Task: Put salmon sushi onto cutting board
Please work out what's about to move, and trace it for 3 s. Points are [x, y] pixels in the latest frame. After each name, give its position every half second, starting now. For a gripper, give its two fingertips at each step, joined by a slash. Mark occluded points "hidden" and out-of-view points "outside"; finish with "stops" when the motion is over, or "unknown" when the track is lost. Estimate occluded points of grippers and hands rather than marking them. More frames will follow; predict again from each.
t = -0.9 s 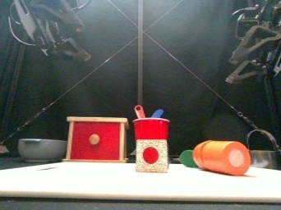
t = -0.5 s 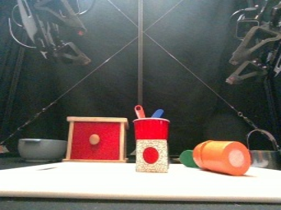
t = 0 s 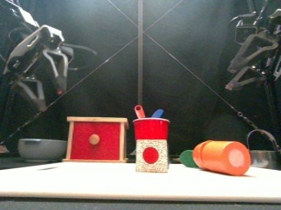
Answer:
salmon sushi: hidden hidden hidden hidden [33, 125] [87, 146] [96, 157]
left gripper: [60, 93]/[43, 110] [30, 117]/[22, 124] [0, 141]/[0, 138] outside [57, 132]/[24, 126] [108, 149]/[72, 145] [118, 155]/[77, 153]
right gripper: [230, 71]/[227, 88] [232, 78]/[229, 94] [234, 85]/[232, 101] [233, 85]/[231, 101] [233, 86]/[232, 102] [235, 88]/[234, 104] [237, 92]/[235, 107]

